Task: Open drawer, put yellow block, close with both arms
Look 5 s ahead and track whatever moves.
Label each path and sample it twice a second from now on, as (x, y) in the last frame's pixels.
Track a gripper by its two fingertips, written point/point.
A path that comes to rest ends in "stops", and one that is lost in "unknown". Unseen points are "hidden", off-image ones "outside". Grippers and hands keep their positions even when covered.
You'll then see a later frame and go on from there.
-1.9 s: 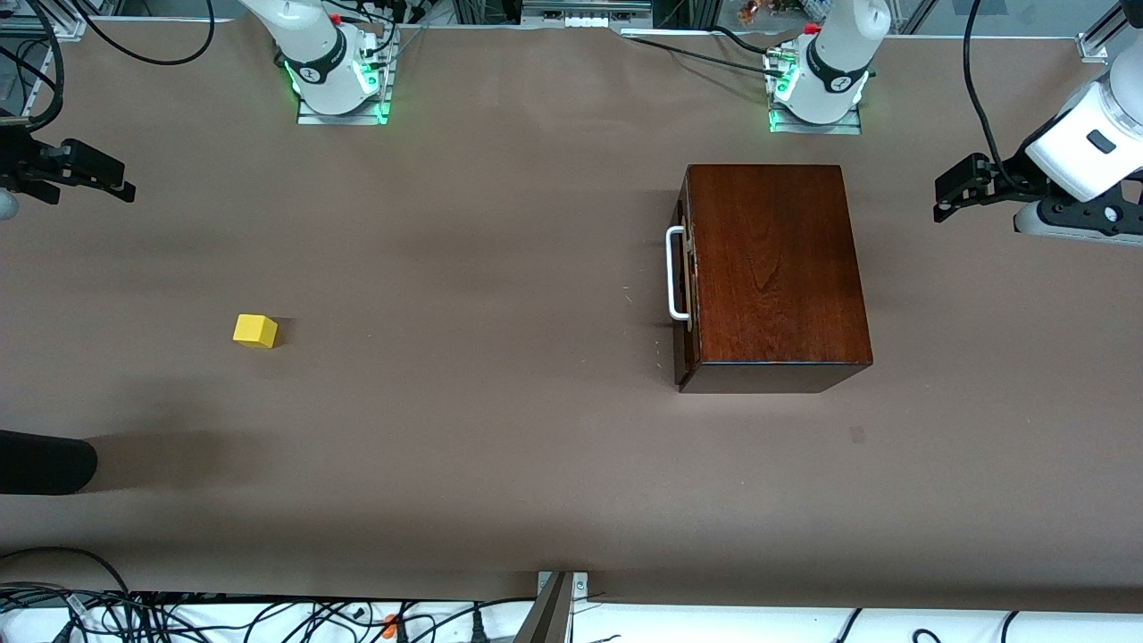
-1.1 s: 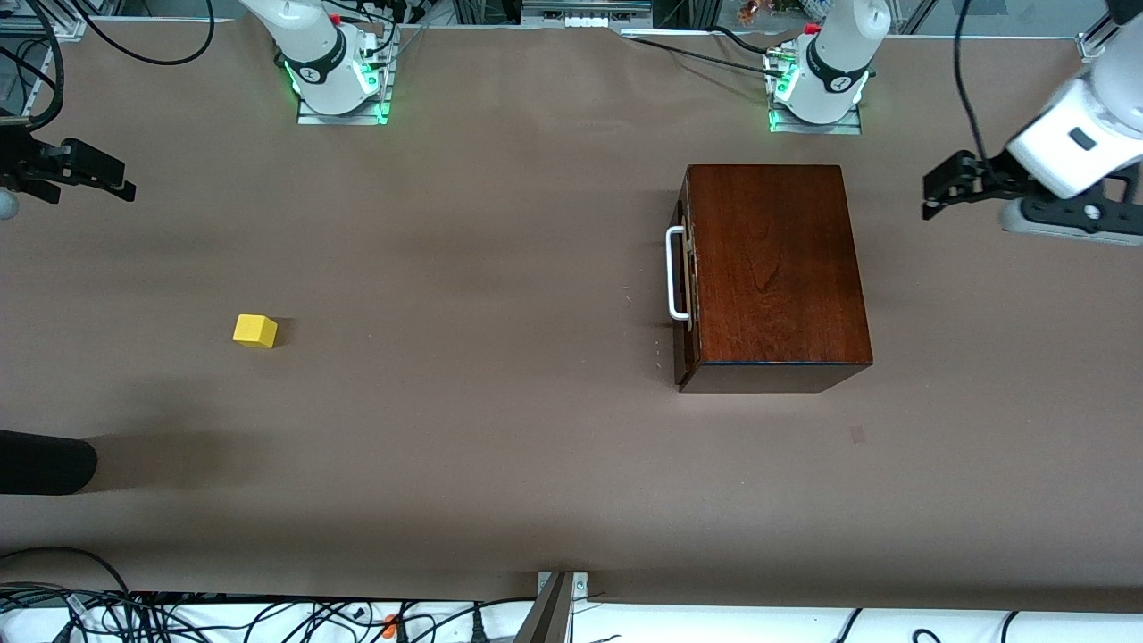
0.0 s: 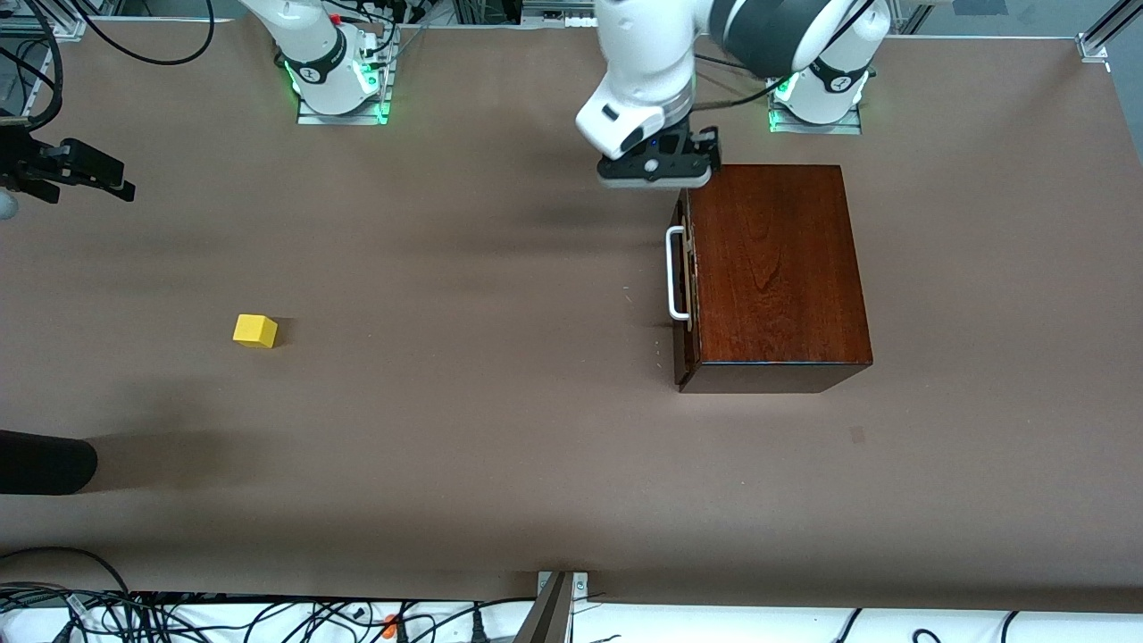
wooden drawer with white handle: (752, 275) (752, 275) (752, 275) (752, 275) (752, 275) (740, 275) (725, 275) (711, 275) (697, 275) (678, 275) (662, 275)
robot's left gripper: (634, 181)/(696, 180) (630, 231)/(687, 230) (622, 254)/(675, 252) (625, 267)/(675, 265) (624, 275)/(673, 272) (612, 273)/(660, 269) (594, 274)/(642, 269) (581, 275)/(629, 269) (569, 275)/(616, 269) (554, 275)/(601, 269) (529, 272)/(578, 268)

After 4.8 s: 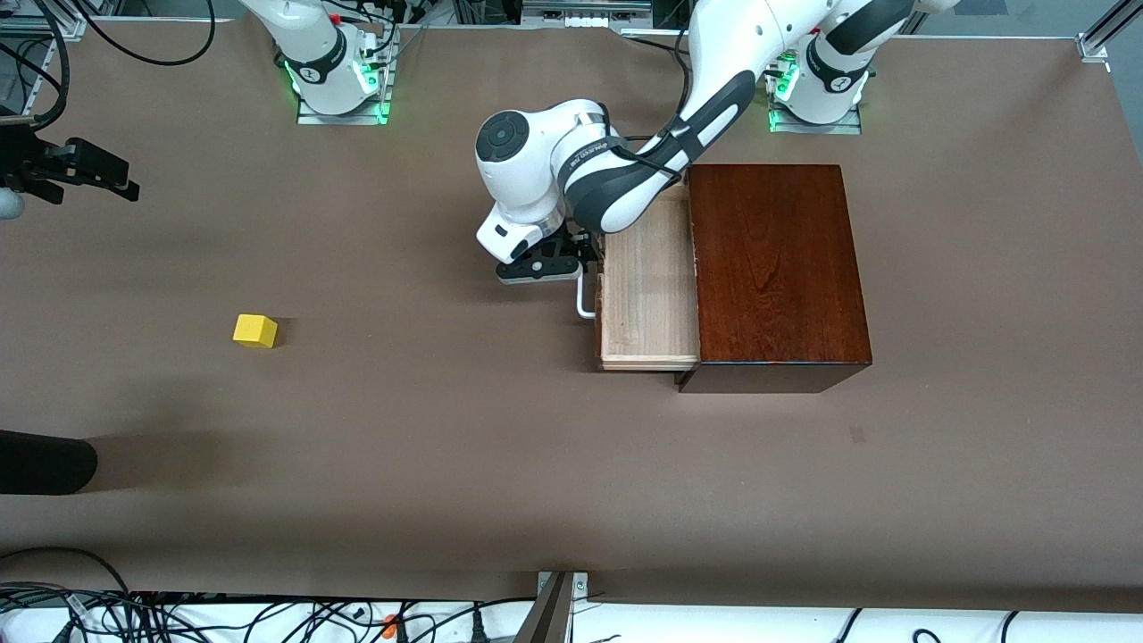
yellow block: (255, 330) (255, 330) (255, 330) (255, 330) (255, 330) (255, 330) (255, 330) (255, 330) (247, 330) (271, 312) (397, 274)
robot's left gripper: (534, 271)/(582, 267) (521, 271)/(572, 267) (567, 256)/(627, 250) (679, 279)/(744, 272) (751, 277)/(817, 272) (869, 248)/(939, 252) (911, 237)/(981, 243) (917, 237)/(989, 246) stops
robot's right gripper: (64, 196)/(133, 194) (64, 196)/(133, 194) (72, 195)/(140, 192) (121, 261)/(184, 260) (183, 316)/(236, 320) (221, 340)/(268, 344) (224, 338)/(270, 343) (238, 328)/(276, 332) (237, 331)/(264, 333) (258, 304)/(285, 314) (386, 265)/(406, 289)

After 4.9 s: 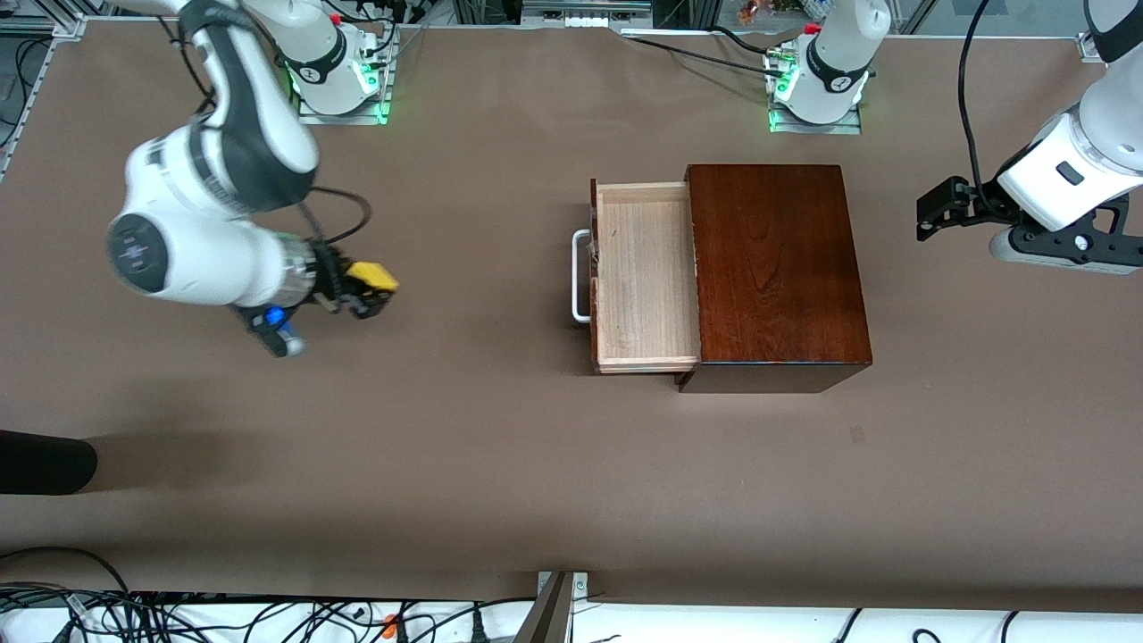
yellow block: (371, 284) (504, 234) (586, 214) (624, 214) (624, 227) stops
robot's left gripper: (921, 234)/(995, 243) (920, 233)/(994, 243) (920, 233)/(994, 243) (920, 234)/(994, 243) (920, 233)/(995, 243) (919, 233)/(994, 243) (915, 230)/(990, 241) (859, 216)/(931, 234) (732, 193)/(791, 229) (634, 196)/(657, 252) (573, 217)/(569, 269)
robot's right gripper: (360, 274)/(381, 296) (498, 225)/(513, 253) (609, 189)/(616, 218) (632, 205)/(636, 232) (631, 217)/(633, 244) (631, 214)/(635, 252) (617, 191)/(623, 242) (496, 234)/(521, 285) (345, 285)/(395, 320) (180, 293)/(242, 303) (97, 227)/(166, 230)

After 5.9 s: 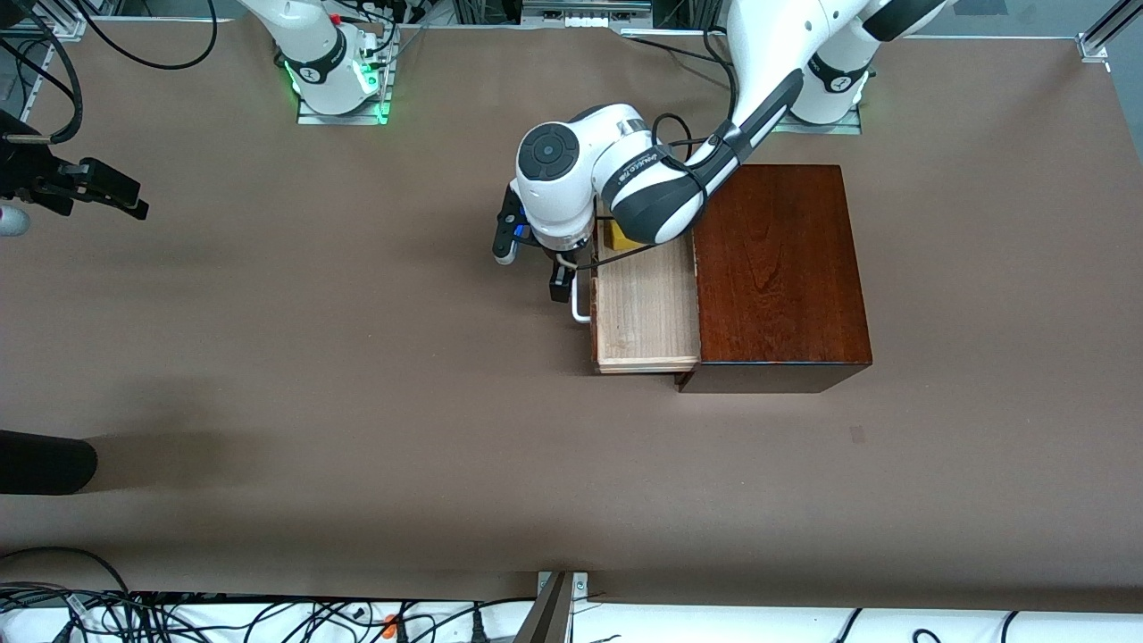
yellow block: (625, 229) (633, 230) (641, 230) (645, 230) (653, 230) (683, 230) hidden hidden hidden hidden hidden
wooden drawer with white handle: (659, 275) (668, 276) (677, 277) (681, 277) (689, 277) (718, 277) (732, 276) (745, 275) stops
robot's left gripper: (576, 246)/(567, 293) (589, 251)/(583, 299) (602, 255)/(603, 304) (605, 254)/(605, 304) (615, 254)/(615, 303) (646, 251)/(647, 301) (672, 254)/(678, 305) (674, 257)/(682, 308) (630, 254)/(662, 299) (699, 232)/(759, 263) (798, 229)/(875, 239)

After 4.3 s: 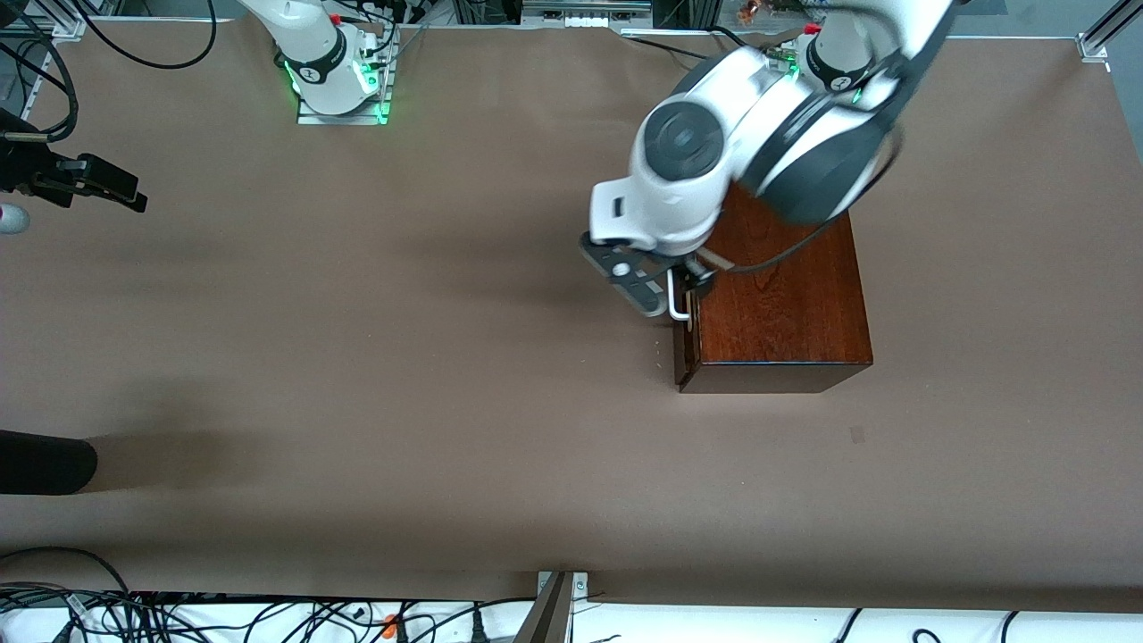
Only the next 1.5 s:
robot's left gripper: (646, 243)/(690, 284) (753, 231)/(825, 250) (859, 226)/(934, 231) (922, 215)/(994, 224)

